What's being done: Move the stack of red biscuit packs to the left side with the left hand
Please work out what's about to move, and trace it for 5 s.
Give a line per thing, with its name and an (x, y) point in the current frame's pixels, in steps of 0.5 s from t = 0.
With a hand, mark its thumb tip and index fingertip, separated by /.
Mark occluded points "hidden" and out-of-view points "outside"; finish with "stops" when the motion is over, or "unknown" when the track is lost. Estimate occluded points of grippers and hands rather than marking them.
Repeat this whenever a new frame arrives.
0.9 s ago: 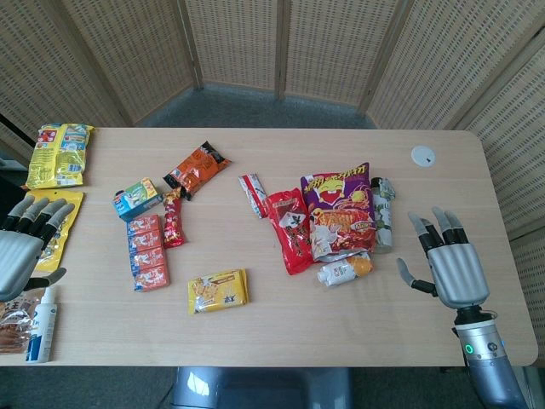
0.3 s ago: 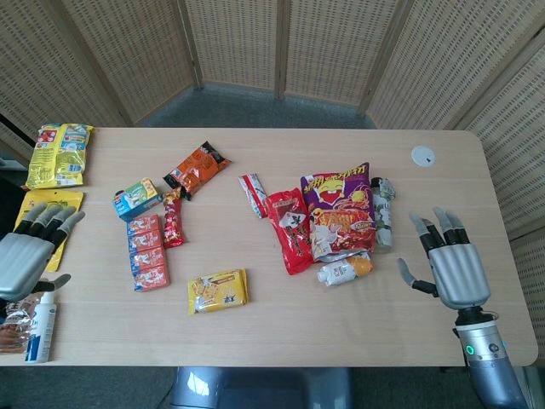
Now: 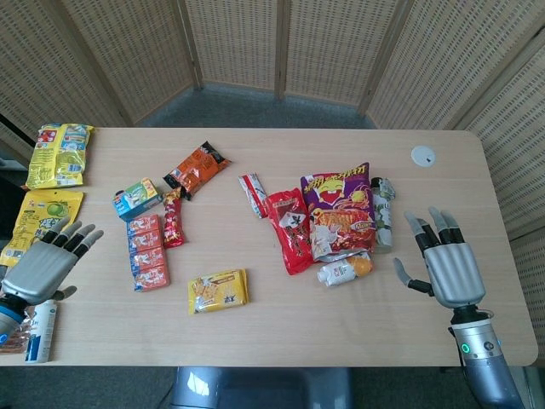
stack of red biscuit packs: (147, 253) (147, 253) (148, 252) (155, 247) (161, 242) (162, 241) (162, 241) (163, 239) (167, 237) (177, 233) (171, 203)
slim red snack bar: (174, 218) (174, 218) (174, 218) (178, 215) (183, 212) (185, 211) (185, 211) (187, 210) (190, 209) stops
left robot hand: (76, 288)/(103, 232) (104, 294)/(135, 246) (128, 284)/(158, 242) (152, 277)/(180, 238) (170, 269)/(198, 231) (155, 274)/(180, 231) (155, 273)/(175, 228) (162, 265)/(177, 226) (169, 258)/(181, 223) (176, 256)/(187, 219) (173, 227)/(185, 181)
right robot hand: (395, 259)/(405, 212) (410, 259)/(423, 212) (423, 261)/(439, 213) (431, 262)/(448, 215) (439, 264)/(456, 217) (432, 264)/(448, 217) (434, 264)/(451, 217) (437, 265)/(454, 218) (438, 265)/(455, 219) (433, 264)/(451, 219) (428, 265)/(444, 220)

